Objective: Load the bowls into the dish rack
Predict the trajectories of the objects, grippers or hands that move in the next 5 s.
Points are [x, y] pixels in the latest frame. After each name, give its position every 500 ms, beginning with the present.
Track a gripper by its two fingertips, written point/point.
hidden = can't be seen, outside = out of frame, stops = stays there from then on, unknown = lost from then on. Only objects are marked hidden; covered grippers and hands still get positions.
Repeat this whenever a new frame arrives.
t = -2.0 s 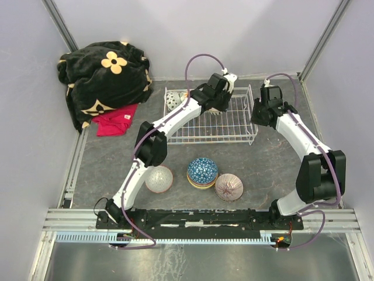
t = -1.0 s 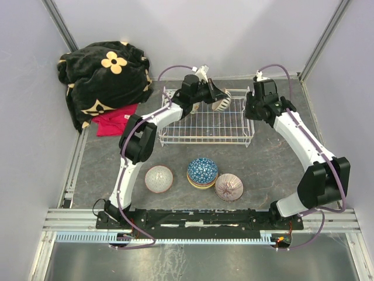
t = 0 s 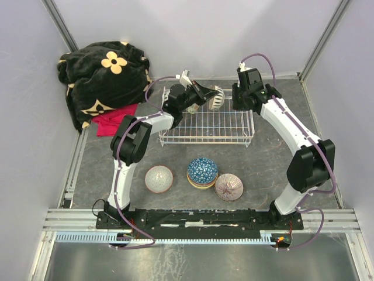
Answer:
robot's right gripper: [233, 106]/[237, 107] [231, 108]/[235, 108] [229, 108]/[233, 108] [229, 109]/[233, 109] [226, 106]/[231, 106] [225, 104]/[230, 104] stops

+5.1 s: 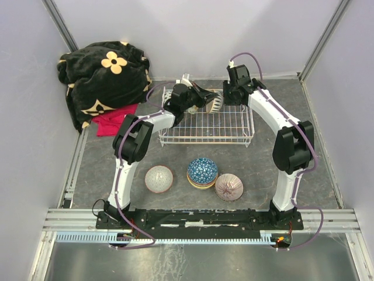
white bowl with dark stripes: [214, 102] [214, 102] [216, 105] [218, 110] [220, 115] [220, 120] stops
robot's left gripper: [216, 96]/[216, 96] [217, 96]/[217, 96] [216, 97]/[216, 97] [218, 98]/[218, 98] [232, 110]/[232, 110] [230, 122]/[231, 123] [224, 127]/[228, 129] [220, 122]/[227, 125] [221, 122]/[226, 125] [222, 122]/[226, 124] [225, 123]/[226, 123]
robot's right gripper: [224, 103]/[228, 103] [224, 103]/[228, 103] [224, 103]/[228, 103] [231, 105]/[236, 105] [245, 109]/[250, 109] [253, 112]/[259, 113] stops

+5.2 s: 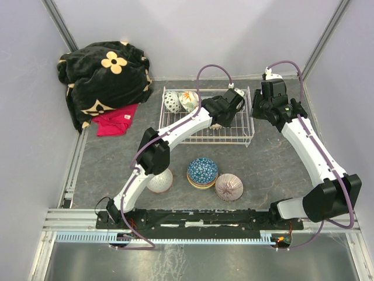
white bowl with dark stripes: [218, 121] [215, 118] [216, 112] [219, 108] [218, 104] [218, 103] [218, 104] [218, 104] [217, 103] [214, 102] [213, 102]
robot's left gripper: [225, 123]/[226, 123] [226, 119]/[226, 119] [225, 106]/[225, 106] [227, 103]/[227, 103] [222, 98]/[222, 98] [221, 97]/[221, 97] [221, 97]/[221, 97] [218, 97]/[218, 97] [215, 97]/[215, 97] stops
robot's right gripper: [253, 111]/[259, 112] [253, 111]/[259, 112] [253, 106]/[260, 107] [249, 101]/[256, 101] [246, 99]/[252, 100] [244, 97]/[250, 97] [241, 95]/[248, 96] [237, 96]/[243, 97] [233, 96]/[239, 97] [231, 98]/[237, 98] [231, 99]/[237, 99]

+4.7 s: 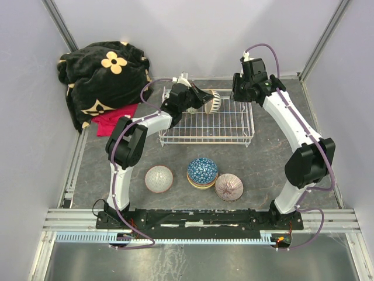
robot's left gripper: [212, 96]/[212, 96] [213, 96]/[213, 96] [217, 96]/[217, 96] [219, 94]/[219, 94] [219, 96]/[219, 96] [217, 96]/[217, 96] [211, 95]/[211, 95] [204, 93]/[204, 93] [201, 93]/[202, 93] [200, 96]/[203, 93] [198, 97]/[204, 92]

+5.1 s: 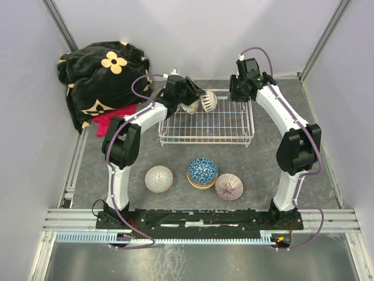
blue and red patterned bowl: [202, 170] [202, 170] [202, 170] [202, 170] [202, 170] [202, 170] [202, 170] [202, 170] [202, 170] [202, 170] [206, 159]
robot's left gripper: [198, 97]/[204, 92] [195, 94]/[202, 89] [190, 86]/[198, 80] [183, 95]/[194, 88] [183, 100]/[195, 95] [193, 142]/[207, 146] [203, 180]/[215, 188] [208, 177]/[217, 182] [214, 176]/[216, 177] [214, 177]/[216, 179] [217, 169]/[217, 169]
robot's right gripper: [229, 99]/[235, 100] [229, 99]/[235, 100] [224, 97]/[230, 98] [210, 103]/[216, 104] [215, 99]/[222, 99] [243, 108]/[253, 108] [246, 124]/[256, 124] [248, 124]/[257, 124] [248, 125]/[257, 125] stops

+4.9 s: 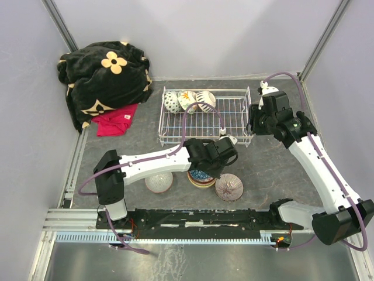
blue and red patterned bowl: [203, 167] [221, 115] [234, 99] [234, 96] [234, 102] [233, 101] [232, 102] [229, 102] [228, 102] [225, 102] [222, 102]
white dotted bowl: [172, 102] [172, 102] [172, 102] [172, 102] [172, 102] [172, 102] [172, 102] [169, 102] [168, 102] [166, 102] [164, 103]
robot's left gripper: [216, 173]/[216, 173] [224, 109]/[224, 109] [240, 96]/[240, 96] [239, 92]/[239, 92] [238, 98]/[238, 98] [236, 99]/[236, 99] [233, 98]/[233, 98] [230, 97]/[230, 97] [229, 97]/[229, 97] [225, 97]/[225, 97] [217, 97]/[218, 97]
robot's right gripper: [247, 128]/[257, 127] [246, 117]/[255, 117] [246, 98]/[256, 99] [246, 97]/[255, 97] [243, 98]/[252, 98] [242, 98]/[251, 98] [240, 97]/[249, 98] [240, 99]/[249, 99] [242, 101]/[250, 102] [247, 108]/[249, 108] [243, 109]/[245, 109]

